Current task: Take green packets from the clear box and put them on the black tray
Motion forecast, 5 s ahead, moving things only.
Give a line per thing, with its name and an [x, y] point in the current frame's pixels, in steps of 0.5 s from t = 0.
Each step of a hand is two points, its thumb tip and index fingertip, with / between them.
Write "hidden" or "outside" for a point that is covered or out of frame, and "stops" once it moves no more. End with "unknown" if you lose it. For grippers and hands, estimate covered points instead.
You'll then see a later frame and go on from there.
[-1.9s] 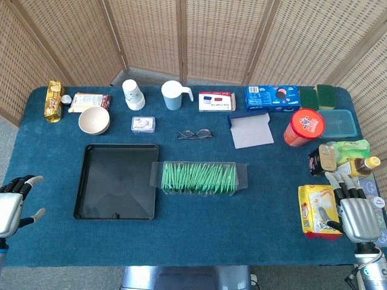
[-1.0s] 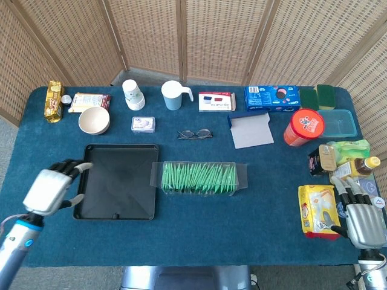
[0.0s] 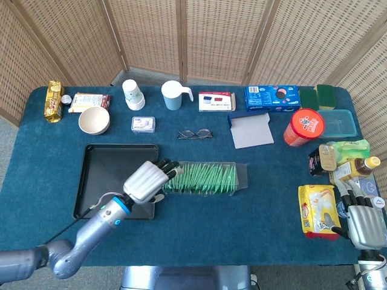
left robot hand: [163, 196]/[183, 172] [185, 192]/[203, 166] [191, 190]/[208, 166] [195, 181]/[209, 161] [195, 172]/[206, 156] [198, 167]/[204, 154] [201, 163]/[198, 158] [205, 159]/[195, 157] [205, 157]/[192, 156] [205, 154]/[191, 154] [207, 152]/[195, 147]
right robot hand: [326, 213]/[336, 179] [330, 216]/[339, 184] [331, 217]/[341, 185] [333, 219]/[343, 187] [334, 219]/[344, 187] [334, 219]/[345, 187] [332, 221]/[342, 188] stops

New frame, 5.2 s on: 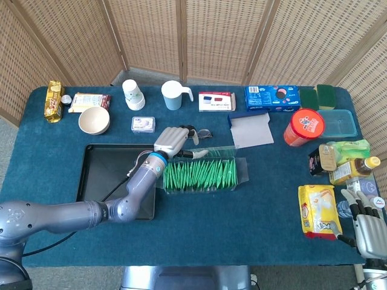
clear plastic box: [200, 171] [200, 169] [199, 166] [198, 163] stops
left robot hand: [207, 151]/[197, 144] [202, 146]/[192, 137] [190, 145]/[186, 129] [176, 149]/[184, 120] [179, 156]/[193, 128] [182, 172]/[201, 152] [190, 175]/[207, 160] [198, 174]/[213, 162] [199, 175]/[212, 164] [202, 177]/[213, 167] [205, 177]/[215, 170]
right robot hand: [331, 222]/[342, 190] [333, 222]/[343, 190] [333, 223]/[344, 191] [333, 223]/[345, 192] [334, 224]/[346, 192] [334, 224]/[346, 192] [336, 225]/[349, 193] [339, 226]/[353, 195] stops

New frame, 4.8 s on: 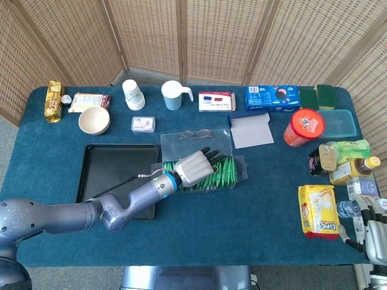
green packet: [203, 173] [203, 173] [203, 173] [204, 173] [204, 173] [205, 172] [206, 171] [204, 166] [182, 159] [138, 158] [96, 167]
green packet: [206, 173] [206, 173] [206, 173] [206, 173] [206, 173] [207, 172] [209, 171] [207, 166] [184, 159] [141, 157] [98, 167]
left robot hand: [204, 178]/[216, 170] [205, 177]/[215, 170] [209, 175]/[216, 172] [211, 174]/[216, 171] [212, 173]/[216, 171] [212, 172]/[217, 169] [213, 168]/[218, 165] [206, 161]/[212, 156] [175, 154]/[182, 145] [127, 153]/[133, 142] [84, 164]/[91, 149]
right robot hand: [340, 225]/[354, 195] [341, 225]/[356, 195] [342, 225]/[358, 195] [342, 226]/[359, 194] [343, 225]/[361, 194] [344, 225]/[363, 193] [344, 223]/[364, 192] [340, 221]/[359, 189] [333, 217]/[349, 184] [328, 214]/[342, 181] [323, 212]/[337, 179]

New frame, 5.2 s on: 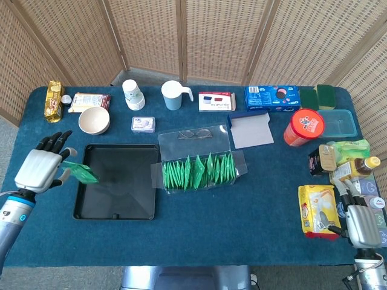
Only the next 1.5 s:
green packet: [80, 172] [109, 163] stops
green packet: [83, 173] [113, 195] stops
left robot hand: [69, 170]/[76, 153] [56, 186]/[58, 153] [41, 207]/[40, 172] [45, 216]/[42, 181]
right robot hand: [321, 211]/[334, 178] [320, 210]/[331, 176] [317, 209]/[326, 175] [314, 210]/[321, 175]

